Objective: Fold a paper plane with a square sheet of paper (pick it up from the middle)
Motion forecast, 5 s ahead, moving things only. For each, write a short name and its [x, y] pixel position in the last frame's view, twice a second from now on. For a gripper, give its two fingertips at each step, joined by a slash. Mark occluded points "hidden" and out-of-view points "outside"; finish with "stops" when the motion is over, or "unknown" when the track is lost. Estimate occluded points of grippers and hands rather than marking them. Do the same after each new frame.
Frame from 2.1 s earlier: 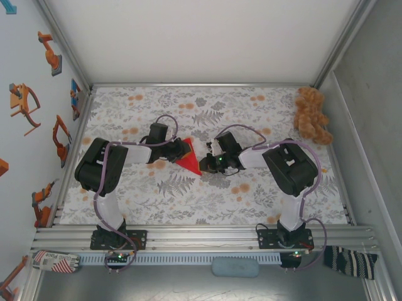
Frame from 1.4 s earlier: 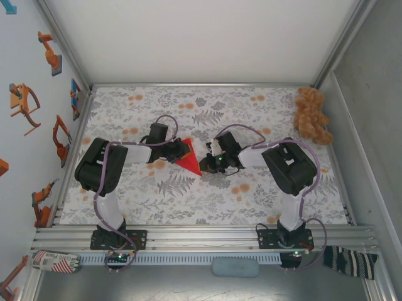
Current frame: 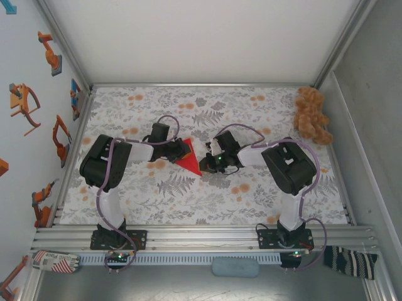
robot's right gripper: [198, 170]/[198, 170] [198, 170]/[198, 170] [199, 167]/[202, 168] [193, 160]/[195, 161] [192, 164]/[193, 164] [192, 165]/[193, 166] [193, 167]/[194, 167] [193, 167]/[194, 167] [193, 166]/[194, 167] [191, 159]/[192, 159] [191, 165]/[192, 165]

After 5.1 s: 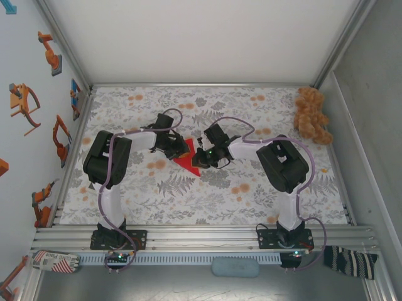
robot's right gripper: [192, 166]/[192, 166] [192, 170]/[193, 170] [193, 172]/[194, 172] [194, 175]/[194, 175] [194, 177]/[195, 178] [191, 169]/[192, 170] [193, 175]/[194, 175] [192, 172]/[193, 173] [188, 164]/[188, 164] [193, 170]/[193, 170] [202, 177]/[202, 177]

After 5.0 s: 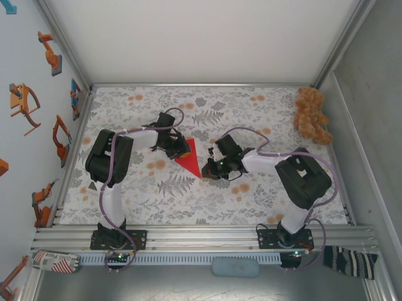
robot's left gripper: [189, 155]/[191, 154] [189, 155]/[191, 154] [190, 154]/[192, 153] [193, 161]/[194, 161] [194, 161]/[194, 161] [181, 150]/[182, 150] [167, 139]/[169, 137] [179, 146]/[182, 145] [188, 154]/[190, 153] [176, 146]/[178, 145] [164, 140]/[168, 138]
robot's right gripper: [202, 176]/[202, 176] [193, 161]/[193, 161] [194, 166]/[194, 166] [197, 168]/[197, 168] [197, 169]/[197, 169] [198, 169]/[198, 169] [197, 167]/[197, 167] [193, 161]/[193, 161] stops

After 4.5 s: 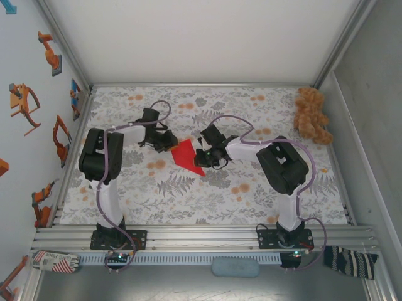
red folded paper: [185, 156] [184, 155] [184, 155] [184, 154] [186, 138] [183, 123] [181, 116] [182, 115] [183, 113] [174, 120] [164, 127]
robot's left gripper: [176, 147]/[178, 146] [165, 140]/[168, 138] [151, 138]/[165, 131] [148, 137]/[163, 128] [152, 129]/[165, 119] [175, 124]/[182, 117] [182, 116]/[185, 114] [184, 115]/[185, 113] [182, 114]/[182, 113] [178, 120]/[178, 119] [167, 125]/[168, 125]
robot's right gripper: [195, 165]/[196, 165] [194, 162]/[194, 162] [191, 152]/[198, 154] [189, 151]/[191, 152] [189, 139]/[189, 139] [188, 116]/[188, 116] [187, 113]/[187, 113] [188, 110]/[188, 110] [190, 111]/[190, 112] [210, 115]/[216, 117] [232, 123]/[239, 124]

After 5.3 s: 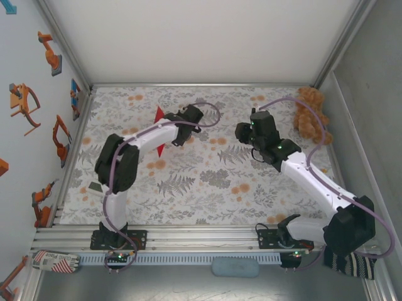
red folded paper: [163, 130] [174, 138] [179, 141] [179, 142] [179, 142] [179, 142] [193, 146] [203, 151] stops
robot's left gripper: [169, 132]/[170, 132] [175, 139]/[176, 140] [180, 143]/[186, 146] [189, 146]/[201, 147] [173, 145]/[185, 144] [171, 147]/[183, 145] [189, 152]/[198, 151] [195, 157]/[200, 156] stops
robot's right gripper: [240, 127]/[246, 129] [247, 129]/[254, 131] [245, 132]/[251, 134] [242, 133]/[252, 136] [233, 132]/[250, 138] [228, 136]/[242, 142] [224, 142]/[232, 149] [217, 156]/[222, 161] [212, 157]/[215, 161] [209, 155]/[212, 159] [207, 153]/[209, 156]

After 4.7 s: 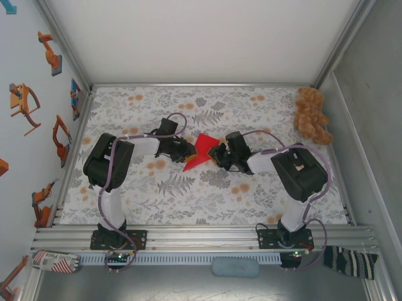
red folded paper: [203, 150] [204, 149] [205, 148] [206, 147] [211, 147] [215, 147] [216, 149] [216, 151] [218, 152] stops
robot's left gripper: [194, 157]/[197, 155] [194, 157]/[197, 155] [192, 155]/[197, 152] [193, 149]/[202, 149] [200, 154]/[210, 160] [207, 157]/[214, 165] [207, 154]/[212, 161] [208, 158]/[211, 161] [210, 162]/[212, 165] [212, 164]/[214, 166] [213, 165]/[215, 167]
robot's right gripper: [208, 154]/[211, 157] [207, 153]/[209, 155] [209, 154]/[209, 155] [212, 149]/[212, 149] [218, 148]/[218, 148] [220, 148]/[220, 148] [220, 148]/[220, 149] [220, 148]/[221, 151] [227, 141]/[233, 152] [236, 143]/[244, 153] [237, 151]/[246, 158]

